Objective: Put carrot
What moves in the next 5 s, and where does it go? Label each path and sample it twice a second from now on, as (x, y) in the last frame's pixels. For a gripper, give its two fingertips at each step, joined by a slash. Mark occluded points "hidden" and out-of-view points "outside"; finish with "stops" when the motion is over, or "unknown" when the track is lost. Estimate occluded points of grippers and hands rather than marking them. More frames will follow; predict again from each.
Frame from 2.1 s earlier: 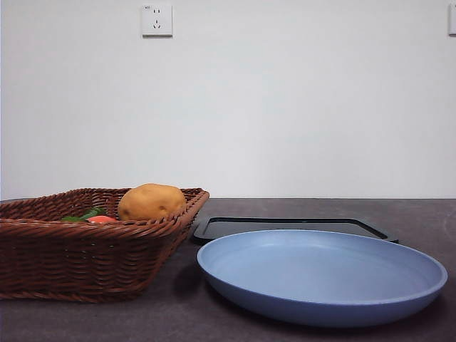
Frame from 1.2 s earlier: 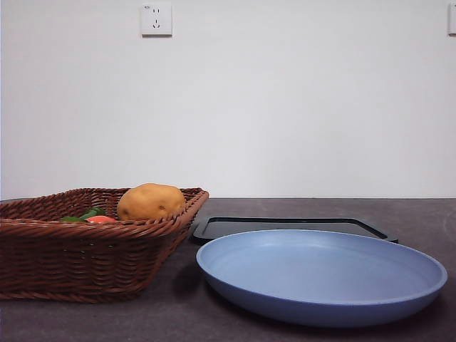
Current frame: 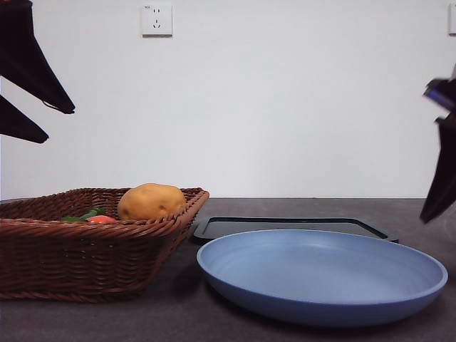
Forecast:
orange carrot with green leaves: (107, 235) (107, 235) (107, 235) (108, 235) (84, 211) (246, 52) (310, 158) (324, 202) (328, 213) (287, 209) (282, 214)
blue plate: (322, 276) (327, 276) (371, 229) (380, 220) (380, 220) (361, 208) (367, 222) (365, 222) (339, 216) (301, 212) (297, 221)
left gripper: (72, 110)/(46, 139) (76, 110)/(48, 139) (104, 166)/(61, 186) (126, 223)/(79, 229) (113, 221)/(79, 213) (274, 36)/(244, 41) (344, 155)/(311, 153) (339, 175)/(302, 172) (249, 47)/(221, 57) outside outside
right gripper: (423, 220)/(455, 232) (415, 274)/(427, 284) outside outside outside (453, 194)/(455, 207) outside outside (423, 209)/(431, 218) (359, 207)/(369, 212) (348, 212)/(374, 223)

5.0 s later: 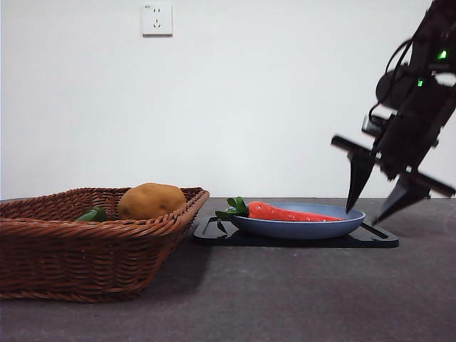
right gripper: (348, 212)/(374, 223) (388, 102)/(394, 104) outside (430, 67)/(434, 73) (430, 67)/(433, 73) (430, 67)/(433, 73) (430, 67)/(433, 73) (430, 67)/(433, 73) outside outside outside

